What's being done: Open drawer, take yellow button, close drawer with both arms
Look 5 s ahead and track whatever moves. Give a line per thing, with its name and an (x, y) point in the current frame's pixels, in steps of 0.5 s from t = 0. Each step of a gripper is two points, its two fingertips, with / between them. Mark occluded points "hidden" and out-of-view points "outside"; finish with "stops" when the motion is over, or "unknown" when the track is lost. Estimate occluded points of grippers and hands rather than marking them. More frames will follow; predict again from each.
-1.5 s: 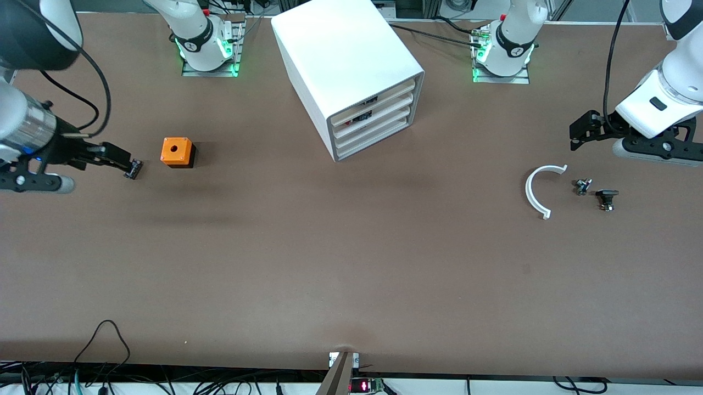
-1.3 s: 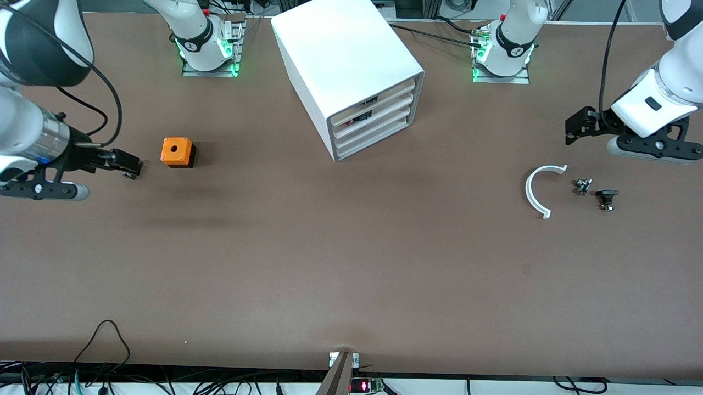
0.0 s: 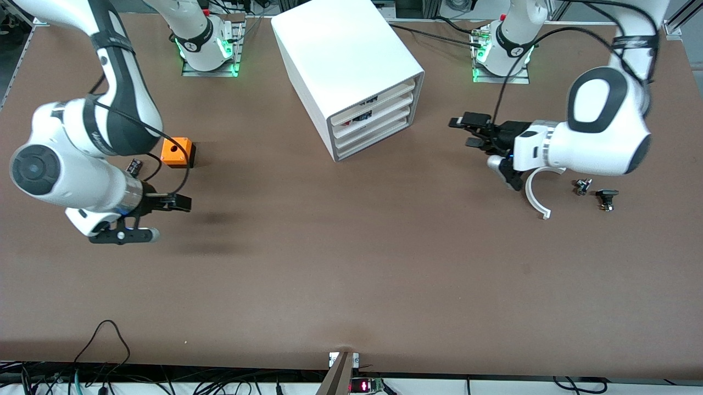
white top drawer: (358, 74) (358, 74) (358, 74) (358, 74) (359, 75) (360, 78) (376, 102) (390, 125) (395, 134) stops
yellow push button with dark body: (365, 102) (365, 102) (365, 102) (365, 103) (365, 103) (367, 106) (383, 128) (398, 151) (402, 159) stops
robot's left gripper: (449, 123)/(464, 141) (420, 114)/(428, 132) (402, 101)/(405, 113) (394, 93)/(396, 104) (389, 91)/(389, 94) (391, 96)/(391, 98) (405, 120)/(405, 122) (429, 149)/(429, 151) (431, 152)/(431, 158) (451, 149)/(454, 167) (487, 148)/(496, 165)
robot's right gripper: (152, 209)/(187, 209) (182, 219)/(216, 221) (215, 220)/(249, 227) (246, 218)/(278, 231) (279, 209)/(308, 227) (302, 201)/(327, 223) (326, 187)/(351, 211) (356, 165)/(377, 190) (381, 142)/(401, 168) (397, 139)/(415, 164) (400, 146)/(415, 168)

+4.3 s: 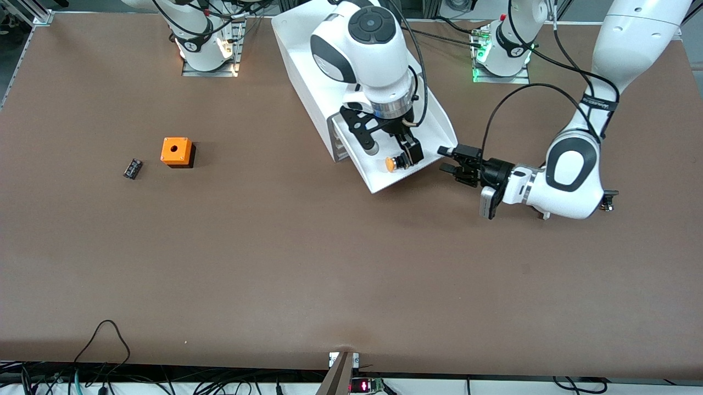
white top drawer: (395, 134) (395, 134) (395, 134) (395, 134) (395, 134) (395, 134) (395, 134) (395, 134) (391, 126) (380, 108) (370, 92)
yellow push button with dark body: (402, 159) (402, 159) (403, 155) (405, 151) (384, 171) (323, 212) (261, 240) (217, 255) (182, 262) (161, 259) (165, 258)
robot's left gripper: (438, 151)/(440, 165) (475, 148)/(481, 167) (504, 147)/(520, 164) (528, 148)/(560, 166) (538, 154)/(576, 171) (504, 191)/(543, 190) (434, 207)/(466, 197) (411, 200)/(440, 188) (398, 174)/(427, 161) (387, 157)/(417, 146) (377, 142)/(407, 132)
robot's right gripper: (394, 137)/(413, 163) (398, 144)/(416, 169) (405, 153)/(413, 164) (409, 148)/(418, 159) (394, 156)/(407, 164) (322, 202)/(337, 208) (253, 230)/(269, 233) (208, 245)/(223, 246) (173, 253)/(186, 254) (158, 249)/(170, 250) (149, 250)/(176, 251)

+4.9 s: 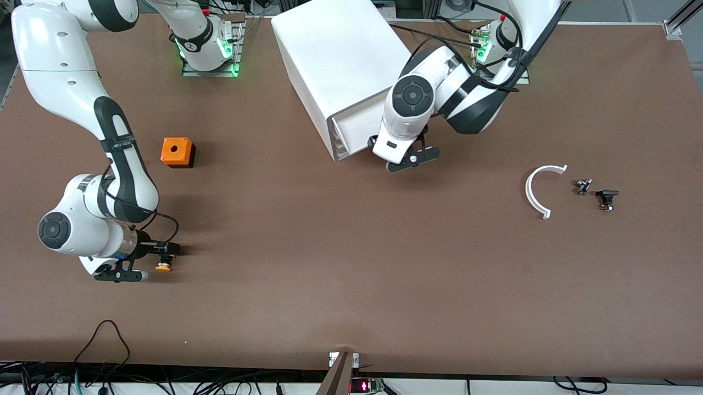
white top drawer: (372, 95) (363, 82) (360, 77) stops
robot's left gripper: (380, 147)/(410, 137) (371, 133)/(401, 123) (367, 127)/(397, 118) (363, 121)/(393, 112) (363, 119)/(393, 111) (364, 122)/(394, 113) (404, 148)/(438, 140) (484, 163)/(524, 165) (561, 155)/(606, 159) (569, 147)/(613, 149) (568, 145)/(612, 147)
robot's right gripper: (153, 249)/(175, 251) (150, 251)/(178, 252) (137, 257)/(167, 257) (119, 239)/(153, 241) (94, 190)/(133, 193) (69, 135)/(112, 139) (69, 125)/(113, 128) (68, 126)/(112, 128) (65, 127)/(111, 126) (63, 129)/(109, 127) (62, 131)/(109, 130)

